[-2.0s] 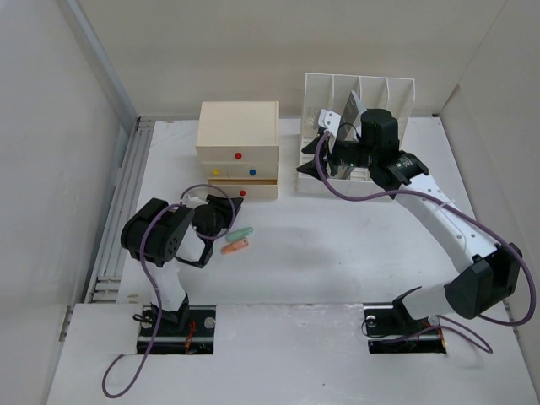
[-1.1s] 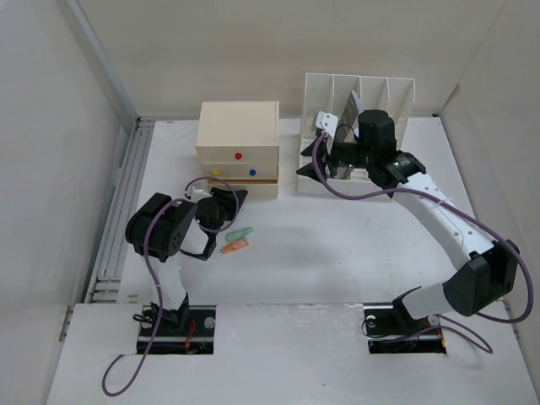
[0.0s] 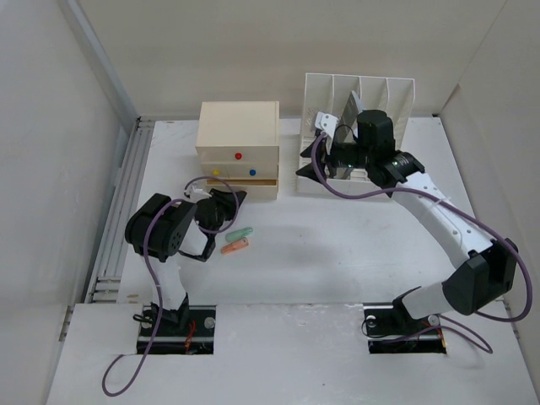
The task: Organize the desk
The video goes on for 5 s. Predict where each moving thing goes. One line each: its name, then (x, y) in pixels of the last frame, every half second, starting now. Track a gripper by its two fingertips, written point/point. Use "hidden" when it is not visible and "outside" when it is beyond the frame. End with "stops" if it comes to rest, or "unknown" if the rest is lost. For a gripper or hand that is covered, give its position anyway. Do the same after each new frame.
robot's left gripper: (242, 195)/(244, 192) (242, 203)/(243, 201) (239, 215)/(243, 209) (232, 159)/(243, 156) (175, 152)/(206, 145) (146, 186)/(180, 177) (141, 189)/(175, 182) stops
robot's right gripper: (295, 172)/(299, 156) (295, 174)/(299, 158) (295, 174)/(298, 158) (294, 183)/(298, 160) (251, 220)/(249, 211) (241, 227)/(237, 218) (244, 238)/(238, 230) (240, 237)/(237, 232) (233, 192)/(233, 185) (240, 177)/(241, 171) (243, 184)/(244, 178)

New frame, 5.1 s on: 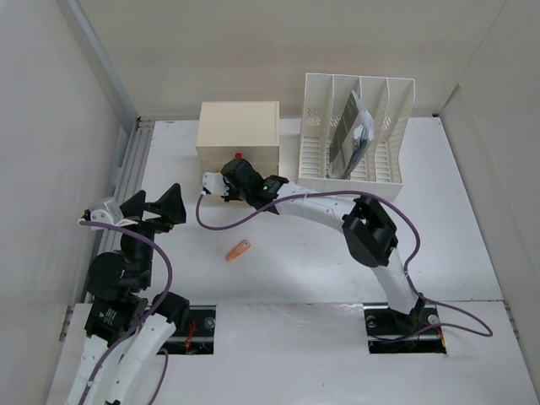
robot's right gripper: (244, 185)/(244, 179) (244, 186)/(245, 178) (243, 187)/(244, 179) (234, 208)/(233, 201) (244, 249)/(239, 242) (245, 250)/(240, 243) (242, 246)/(239, 241) (237, 223)/(235, 216) (241, 183)/(241, 176) stops

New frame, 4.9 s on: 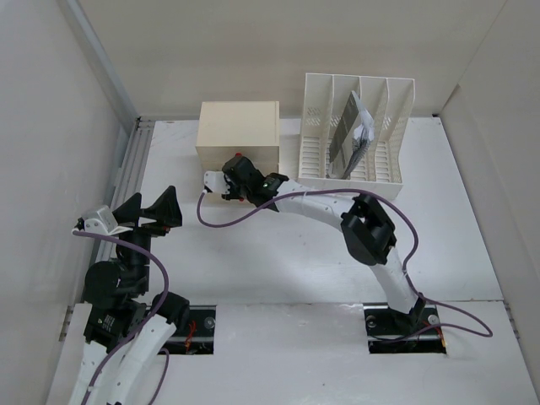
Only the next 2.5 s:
robot's right gripper: (245, 185)/(246, 175) (238, 199)/(238, 199) (241, 195)/(241, 195) (252, 183)/(252, 183) (245, 216)/(245, 214) (292, 172)/(303, 138)

